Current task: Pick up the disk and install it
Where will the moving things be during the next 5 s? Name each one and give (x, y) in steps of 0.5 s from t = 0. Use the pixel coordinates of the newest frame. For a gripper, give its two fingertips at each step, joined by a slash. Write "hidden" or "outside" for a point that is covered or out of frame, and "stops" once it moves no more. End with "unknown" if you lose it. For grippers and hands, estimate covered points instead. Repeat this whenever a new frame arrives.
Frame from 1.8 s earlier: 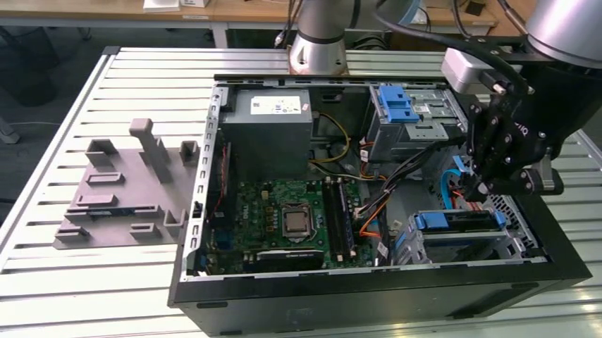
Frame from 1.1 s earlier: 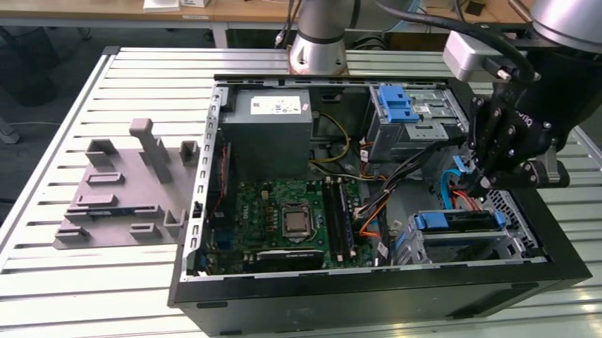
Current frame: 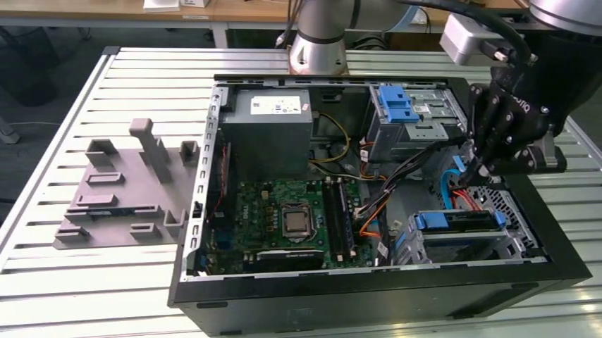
gripper: (473, 180)/(474, 180) (471, 175)/(471, 175) (469, 171)/(469, 172) (468, 170)/(469, 170) (468, 170)/(469, 171) (466, 168)/(469, 173) (464, 168)/(469, 176) (463, 169)/(468, 179) (463, 174)/(468, 184) (465, 184)/(470, 194) (464, 189)/(469, 199)

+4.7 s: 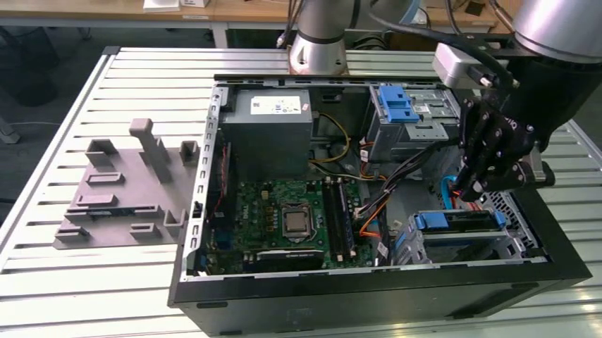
gripper: (464, 186)/(470, 196) (463, 190)/(468, 200) (462, 195)/(467, 205) (461, 199)/(466, 209) (458, 200)/(463, 210) (458, 200)/(463, 210) (460, 202)/(462, 206) (461, 203)/(463, 208) (463, 208)/(465, 213) stops

